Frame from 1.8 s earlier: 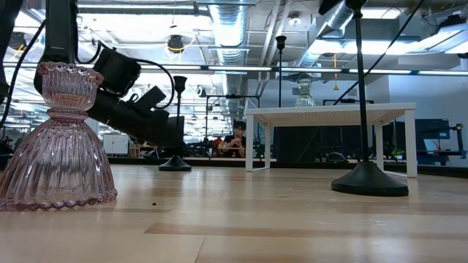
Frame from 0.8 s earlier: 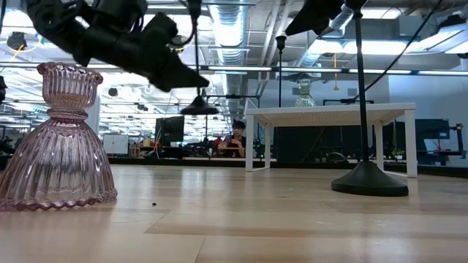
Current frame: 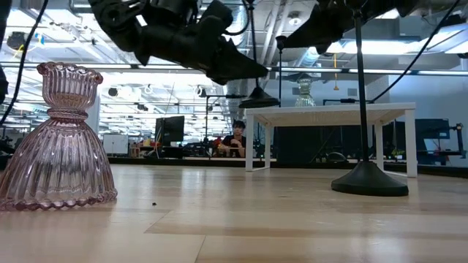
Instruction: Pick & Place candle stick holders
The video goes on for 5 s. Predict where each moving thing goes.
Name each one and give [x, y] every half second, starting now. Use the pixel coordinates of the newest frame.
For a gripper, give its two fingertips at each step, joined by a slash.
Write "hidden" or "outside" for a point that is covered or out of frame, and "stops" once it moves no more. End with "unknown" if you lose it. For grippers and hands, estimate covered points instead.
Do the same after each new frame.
black metal candlestick holder: [255, 48] [262, 52] [262, 55] [262, 55] [262, 54] [270, 52] [282, 51] [305, 47] [330, 43] [330, 57] [323, 76]
left gripper: [267, 72]/[263, 71] [274, 78]/[271, 76] [274, 81]/[271, 79] [274, 81]/[271, 79] [274, 79]/[271, 78] [274, 78]/[269, 77] [274, 76]/[266, 77] [250, 69]/[244, 70] [224, 61]/[220, 63] [217, 59]/[214, 61] [217, 59]/[214, 61]
right gripper: [282, 44]/[319, 53] [279, 33]/[316, 49] [264, 36]/[305, 53] [256, 37]/[291, 51] [253, 37]/[275, 44] [260, 36]/[274, 40] [271, 34]/[278, 37] [296, 33]/[302, 35] [321, 32]/[328, 33] [323, 46]/[329, 48] [316, 65]/[322, 66]

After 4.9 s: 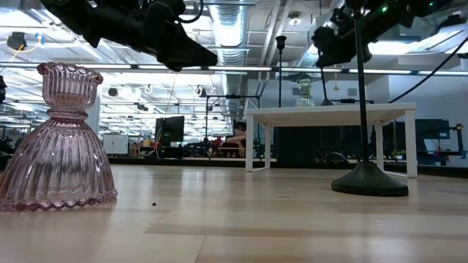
right gripper: [317, 64]/[322, 65] [315, 68]/[322, 69] [314, 72]/[322, 73] [312, 76]/[322, 77] [332, 59]/[339, 67] [352, 42]/[356, 58] [356, 63]/[374, 72] [346, 70]/[374, 86] [339, 68]/[367, 88] [335, 66]/[361, 88] [345, 75]/[374, 94]

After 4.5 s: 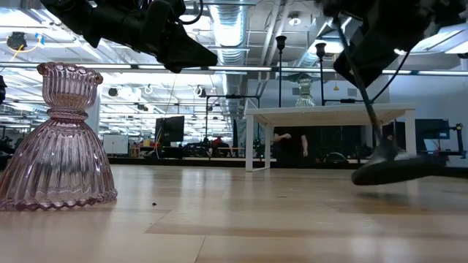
black metal candlestick holder: [367, 94] [371, 94] [374, 94] [377, 94] stops
right gripper: [335, 66]/[361, 88] [345, 75]/[374, 94] [355, 84]/[387, 101] [357, 87]/[395, 106] [348, 80]/[394, 108] [352, 67]/[378, 92] [350, 61]/[369, 88] [351, 64]/[373, 91] [350, 64]/[372, 92] [345, 71]/[368, 99] [343, 67]/[364, 96]

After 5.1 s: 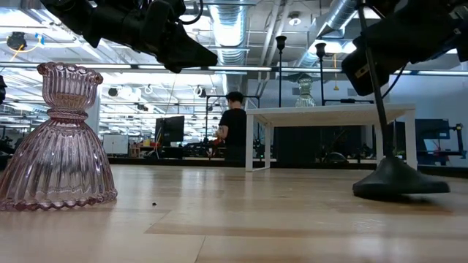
black metal candlestick holder: [380, 93] [365, 71] [357, 52] [361, 35] [364, 43] [368, 57] [359, 66] [354, 71] [354, 72] [355, 72] [362, 70]
right gripper: [342, 66]/[363, 94] [341, 38]/[361, 71] [346, 18]/[362, 45] [359, 9]/[369, 15] [363, 22]/[371, 23] [365, 40]/[371, 42] [356, 51]/[362, 52] [350, 60]/[357, 60] [350, 62]/[357, 62] [350, 63]/[358, 63] [356, 59]/[363, 59]

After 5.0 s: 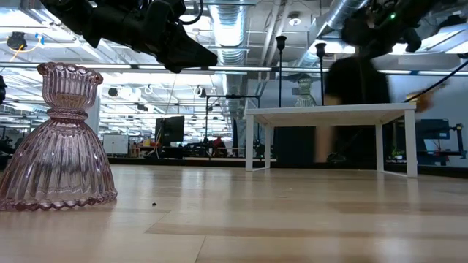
left gripper: [217, 59]/[214, 61] [217, 59]/[214, 61] [217, 59]/[214, 61] [217, 59]/[214, 61] [217, 59]/[214, 61] [217, 61]/[213, 63] [215, 65]/[212, 67] [214, 70]/[210, 71] [212, 73]/[209, 75] [209, 77]/[207, 78] [205, 84]/[202, 85]
right gripper: [356, 59]/[363, 59] [358, 61]/[365, 61] [359, 63]/[367, 63] [359, 63]/[366, 63] [356, 63]/[365, 64] [360, 54]/[371, 59] [377, 39]/[397, 52] [386, 32]/[417, 48] [386, 19]/[409, 36] [388, 7]/[407, 29] [372, 6]/[401, 26]

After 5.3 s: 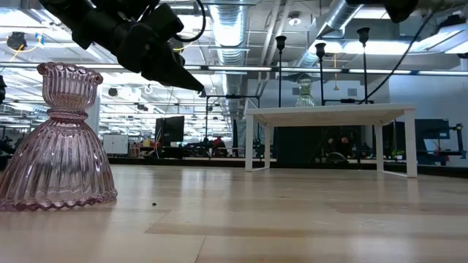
pink glass candlestick holder: [61, 137] [61, 137] [61, 137] [61, 137] [61, 137] [87, 138] [112, 138] [169, 140] [245, 143] [272, 144] [289, 145]
left gripper: [203, 88]/[200, 88] [203, 88]/[200, 88] [192, 91]/[184, 71] [106, 99]/[137, 113] [33, 102]/[97, 121] [60, 114]/[124, 128] [86, 126]/[151, 135] [147, 121]/[183, 139] [229, 108]/[220, 143] [259, 116]/[239, 149] [277, 114]/[238, 152]
right gripper: [350, 3]/[397, 21] [374, 2]/[414, 29] [377, 17]/[417, 40] [378, 15]/[417, 38] [376, 7]/[415, 34] [376, 6]/[415, 34] [376, 6]/[415, 34] [375, 6]/[414, 32] [372, 7]/[412, 31] stops

